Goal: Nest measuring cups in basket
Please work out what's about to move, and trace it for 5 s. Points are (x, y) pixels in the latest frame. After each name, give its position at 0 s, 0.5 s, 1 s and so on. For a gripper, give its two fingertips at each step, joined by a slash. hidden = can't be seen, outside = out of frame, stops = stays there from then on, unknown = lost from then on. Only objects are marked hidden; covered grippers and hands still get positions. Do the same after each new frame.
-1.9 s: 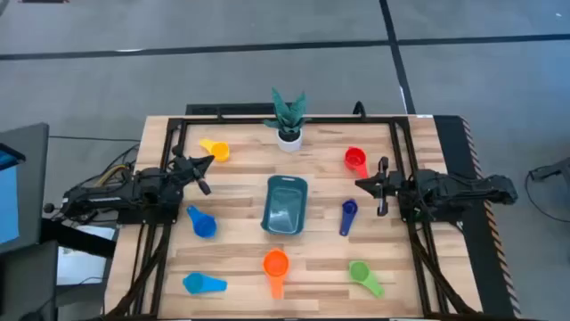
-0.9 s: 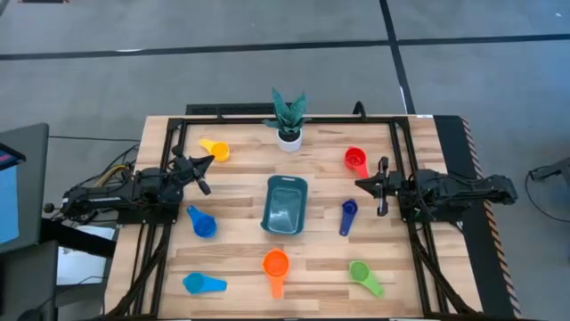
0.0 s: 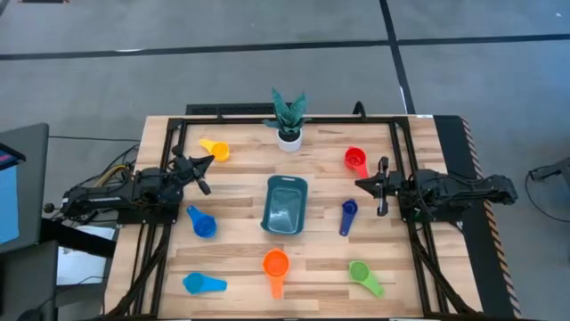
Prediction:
robot's left gripper: (214, 156)/(214, 156) (214, 156)/(214, 156) (208, 150)/(208, 150) (207, 151)/(207, 151) (209, 152)/(209, 152) (209, 152)/(209, 152) (210, 152)/(210, 152) (224, 172)/(224, 172) (232, 194)/(233, 197) (248, 203)/(249, 207) (255, 208)/(257, 212)
robot's right gripper: (355, 185)/(355, 182) (355, 185)/(355, 182) (355, 183)/(355, 181) (349, 187)/(349, 185) (350, 167)/(351, 166) (345, 161)/(347, 159) (346, 156)/(354, 150) (333, 173)/(338, 166) (321, 190)/(325, 184) (321, 193)/(325, 187) (328, 187)/(333, 179)

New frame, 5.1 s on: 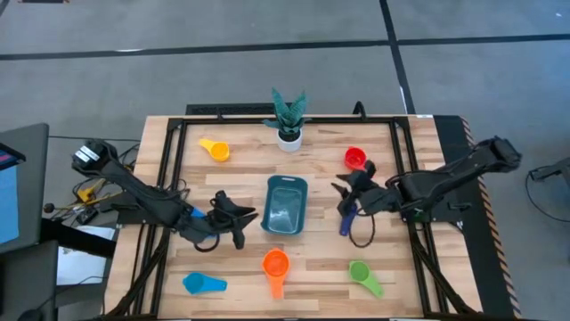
red measuring cup: (356, 162) (356, 162) (356, 162) (356, 162) (356, 162) (356, 162) (355, 163) (352, 164) (347, 163) (318, 203) (291, 235)
robot's left gripper: (257, 208)/(259, 213) (274, 215)/(277, 220) (300, 180)/(302, 185) (334, 153)/(337, 156) (353, 153)/(356, 156) (348, 146)/(352, 148) (347, 152)/(351, 154) (344, 154)/(347, 155) (348, 153)/(348, 153) (316, 182)/(316, 182) (275, 230)/(275, 230)
robot's right gripper: (331, 182)/(337, 174) (350, 172)/(359, 164) (368, 177)/(376, 173) (373, 183)/(380, 179) (378, 184)/(387, 180) (378, 184)/(387, 180) (378, 185)/(387, 180) (379, 185)/(387, 180) (376, 179)/(384, 175) (374, 180)/(381, 175) (369, 182)/(376, 178)

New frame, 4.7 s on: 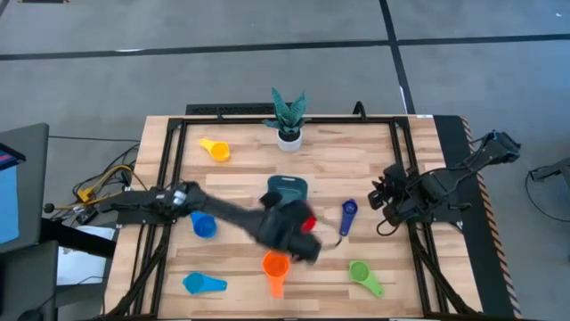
red measuring cup: (303, 225) (283, 242) (264, 259) (257, 251) (271, 264) stops
robot's left gripper: (298, 206)/(298, 206) (266, 241)/(266, 241) (250, 238)/(250, 238) (254, 238)/(254, 238) (266, 252)/(266, 252) (264, 251)/(266, 252) (261, 252)/(264, 255) (242, 215)/(245, 218) (232, 183)/(233, 186) (225, 153)/(229, 162) (231, 141)/(235, 151)
robot's right gripper: (372, 181)/(379, 177) (369, 182)/(376, 178) (369, 183)/(375, 179) (369, 185)/(375, 181) (369, 185)/(374, 180) (368, 185)/(375, 180) (368, 185)/(375, 180) (365, 188)/(372, 182) (363, 194)/(368, 188) (357, 213)/(362, 207) (353, 229)/(357, 222)

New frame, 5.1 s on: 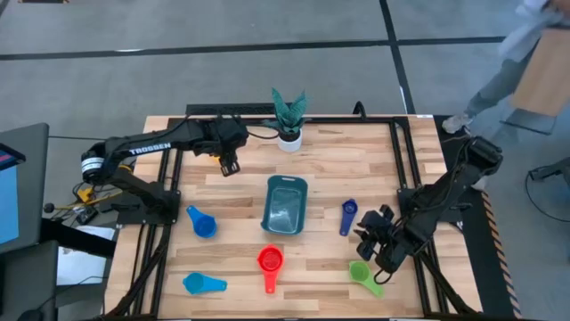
yellow measuring cup: (216, 150) hidden hidden (216, 150) (216, 152) (230, 174) (250, 226) (266, 260) stops
robot's left gripper: (229, 143)/(233, 153) (214, 143)/(218, 152) (214, 135)/(219, 143) (216, 139)/(220, 147) (213, 146)/(214, 147) (224, 159)/(225, 159) (254, 230)/(255, 230) (264, 268)/(265, 268) (264, 263)/(264, 263) (260, 261)/(262, 261) (255, 268)/(259, 268)
robot's right gripper: (353, 230)/(357, 224) (350, 233)/(353, 227) (350, 234)/(353, 227) (350, 233)/(353, 227) (349, 229)/(352, 224) (346, 226)/(350, 221) (337, 223)/(341, 218) (332, 222)/(336, 217) (334, 227)/(337, 221) (335, 232)/(338, 226) (336, 233)/(338, 227)

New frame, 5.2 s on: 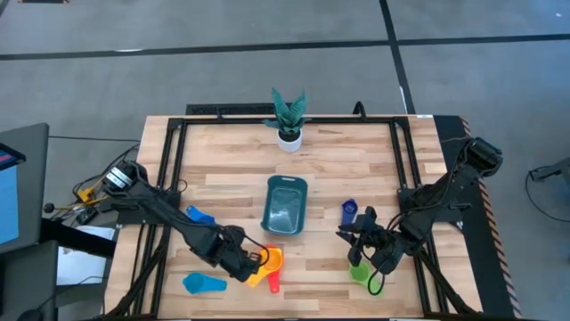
blue measuring cup: (202, 223) (202, 223) (202, 223) (202, 223) (202, 223) hidden (202, 223) (212, 229) (255, 254) (262, 270) (266, 269)
robot's left gripper: (241, 261)/(244, 262) (253, 271)/(253, 271) (266, 281)/(266, 281) (256, 274)/(256, 274) (207, 228)/(207, 228) (206, 206)/(206, 216) (206, 211)/(204, 218) (212, 218)/(213, 219) (256, 250)/(256, 250) (261, 262)/(261, 262) (261, 261)/(261, 261)

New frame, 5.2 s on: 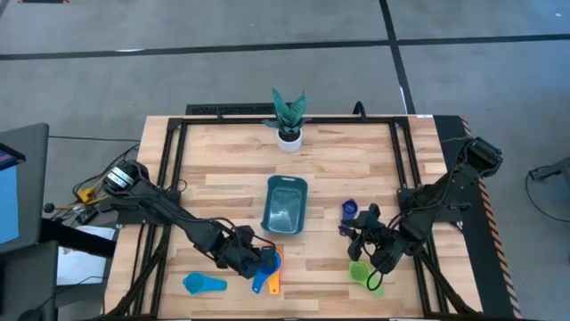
blue measuring cup: (267, 268) (245, 249) (224, 223) (221, 219) (220, 221) (222, 221) stops
robot's left gripper: (262, 262)/(262, 262) (240, 244)/(240, 244) (224, 220)/(224, 220) (212, 211)/(212, 211) (214, 217)/(216, 217) (225, 208)/(230, 210) (237, 223)/(241, 227) (260, 250)/(262, 256) (270, 252)/(271, 259) (271, 246)/(272, 253) (269, 246)/(271, 253)

